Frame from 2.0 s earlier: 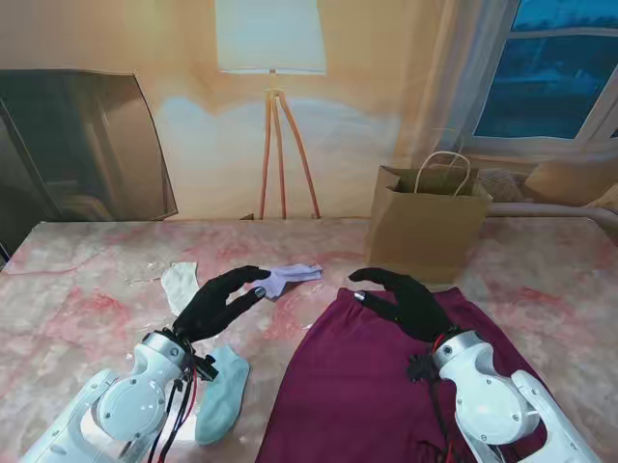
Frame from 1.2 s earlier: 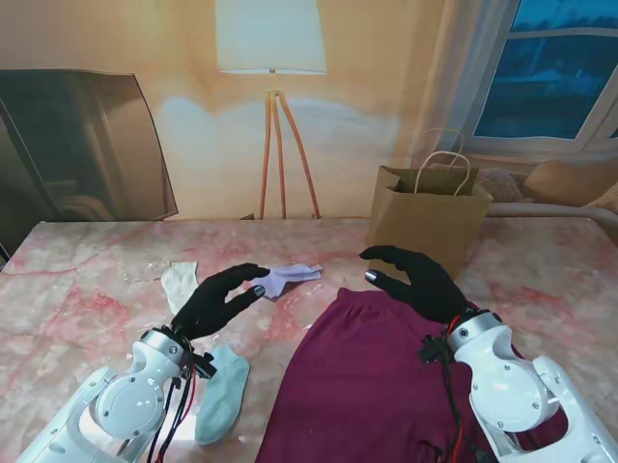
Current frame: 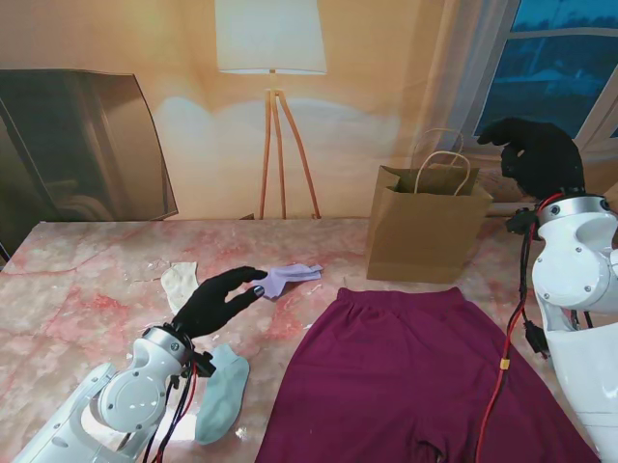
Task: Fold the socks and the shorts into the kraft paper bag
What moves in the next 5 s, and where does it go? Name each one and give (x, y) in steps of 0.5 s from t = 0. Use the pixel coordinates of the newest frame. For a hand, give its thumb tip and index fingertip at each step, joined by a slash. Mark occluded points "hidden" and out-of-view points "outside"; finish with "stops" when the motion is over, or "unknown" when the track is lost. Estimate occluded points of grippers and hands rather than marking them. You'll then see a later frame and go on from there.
right robot hand: (504, 166)/(478, 141) (492, 159)/(481, 147) (467, 160)/(457, 150) (457, 165)/(447, 157) (445, 172)/(449, 162) (448, 180)/(446, 172) (441, 191)/(436, 182) (430, 198)/(422, 190) (435, 207)/(415, 194) (437, 200)/(424, 177) (439, 193)/(433, 161)

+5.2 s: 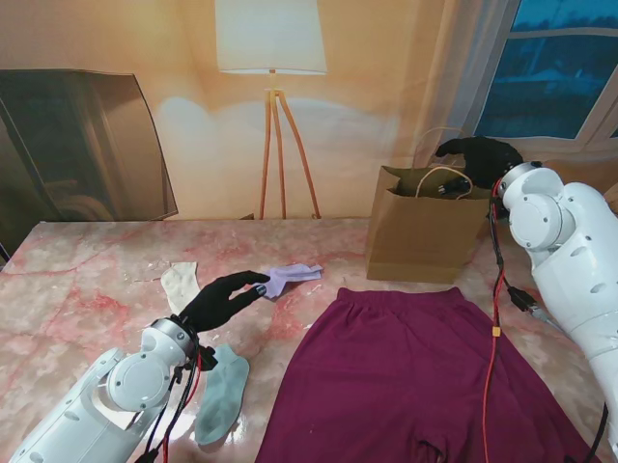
left robot hand: (265, 288)/(269, 278) (265, 286)/(270, 275) (267, 283)/(272, 271) (265, 280)/(270, 267) (257, 280)/(261, 267) (240, 288)/(246, 275) (222, 323)/(232, 307) (215, 353)/(226, 335) (218, 360)/(226, 342) (220, 358)/(221, 347) (221, 351)/(223, 342)
right robot hand: (439, 190)/(436, 154) (461, 177)/(461, 140) (483, 176)/(487, 137) (481, 205)/(483, 169) (433, 254)/(429, 222) (393, 289)/(386, 261) (377, 303)/(370, 276) (372, 307)/(365, 280) stops

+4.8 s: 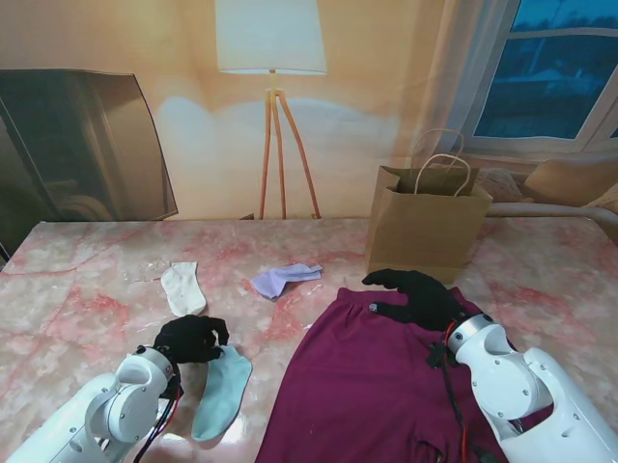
light blue sock: (222, 392) (223, 377) (225, 362) (225, 360) (224, 364) (225, 365) (225, 365) (223, 367) (236, 350) (264, 318) (303, 308)
left robot hand: (221, 353)/(223, 344) (221, 347)/(223, 339) (220, 340)/(224, 333) (213, 353)/(218, 347) (223, 387)/(219, 372) (220, 355)/(224, 326) (226, 363)/(230, 337) (227, 367)/(223, 354) (238, 346)/(233, 334) (266, 314)/(261, 303) (305, 304)/(300, 292)
right robot hand: (371, 307)/(362, 282) (370, 308)/(362, 283) (369, 309)/(361, 284) (365, 311)/(357, 287) (364, 311)/(357, 287) (363, 313)/(357, 288) (365, 314)/(358, 290) (364, 314)/(357, 290) (352, 316)/(348, 291) (332, 316)/(330, 289) (343, 314)/(345, 279)

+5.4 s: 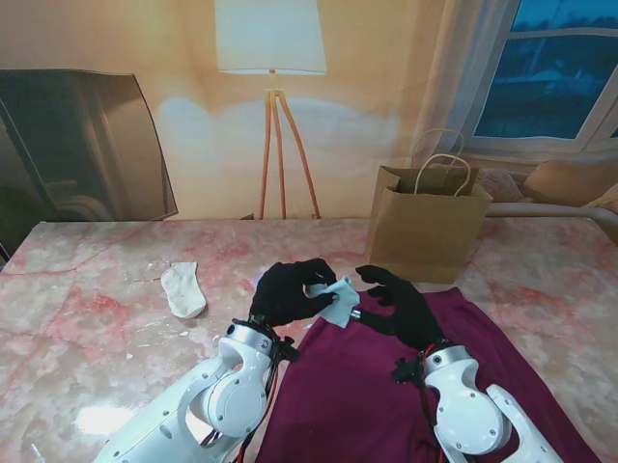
light blue sock: (334, 300) (340, 299) (340, 301) (341, 299) (348, 288) (362, 274) (396, 260) (443, 246) (481, 218) (509, 189) (511, 170)
left robot hand: (336, 296)/(331, 284) (342, 297)/(337, 283) (343, 298)/(339, 285) (340, 298)/(340, 281) (325, 303)/(323, 266) (294, 304)/(291, 268) (280, 305)/(276, 271) (276, 308)/(272, 275) (274, 308)/(270, 276) stops
right robot hand: (351, 313)/(356, 270) (347, 308)/(348, 276) (349, 303)/(347, 281) (353, 298)/(349, 280) (361, 288)/(358, 270) (376, 274)/(372, 254) (409, 260)/(406, 241) (457, 247)/(454, 227) (493, 218)/(491, 197) (520, 189)/(521, 166) (522, 169)/(525, 147)

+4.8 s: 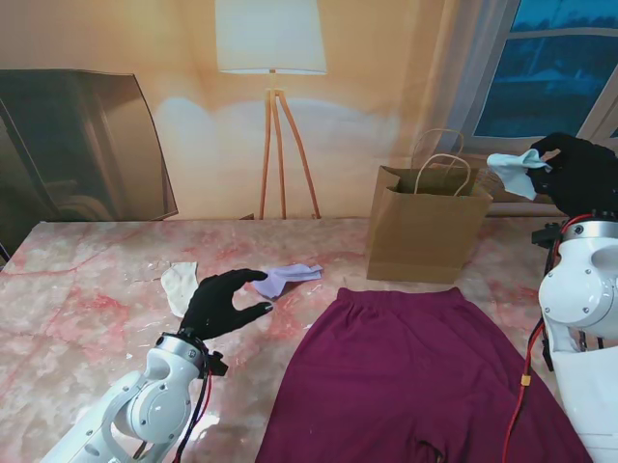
light blue sock: (518, 172) (501, 166) (484, 160) (468, 160) (451, 171) (447, 178) (441, 184) hidden hidden hidden hidden
left robot hand: (271, 307)/(267, 276) (270, 304)/(266, 275) (269, 302)/(265, 274) (267, 301)/(263, 274) (263, 302)/(259, 275) (262, 303)/(258, 276) (261, 303)/(258, 276) (261, 302)/(258, 276) (261, 301)/(258, 275) (260, 297)/(257, 271) (246, 288)/(244, 264)
right robot hand: (528, 172)/(531, 149) (511, 165)/(514, 143) (493, 158)/(496, 138) (477, 157)/(478, 139) (462, 165)/(457, 150) (454, 173)/(450, 157) (448, 177)/(445, 159) (448, 177)/(449, 158) (459, 177)/(462, 159) (487, 180)/(491, 163) (450, 228)/(451, 211)

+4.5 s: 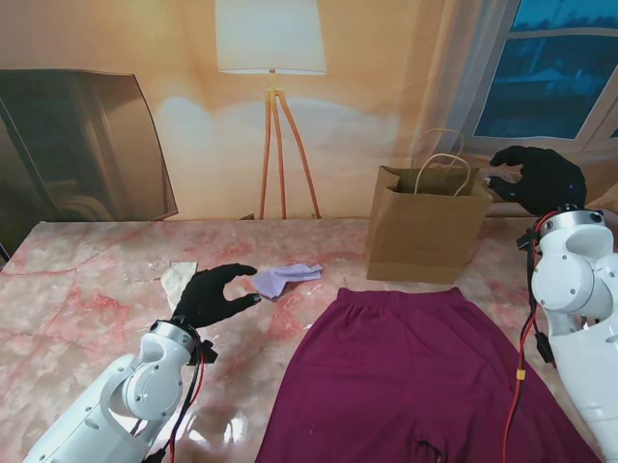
white sock: (183, 290) (183, 290) (183, 290) (183, 290) (183, 290) (183, 290) (183, 290) (184, 295) (184, 304) (184, 309) (183, 309)
left robot hand: (260, 297)/(257, 271) (246, 288)/(243, 264) (232, 278)/(229, 257) (205, 260)/(211, 248) (186, 264)/(199, 261) (179, 270)/(188, 267) (173, 270)/(184, 259) (173, 274)/(184, 259) (179, 281)/(184, 271) (182, 286)/(185, 277) (180, 288)/(186, 280)
right robot hand: (487, 180)/(491, 163) (449, 230)/(450, 213) (411, 280)/(409, 262) (393, 289)/(390, 272) (388, 292)/(386, 275) (385, 294)/(383, 278) (382, 295)/(380, 279) (381, 293)/(378, 278) (379, 292)/(376, 277) stops

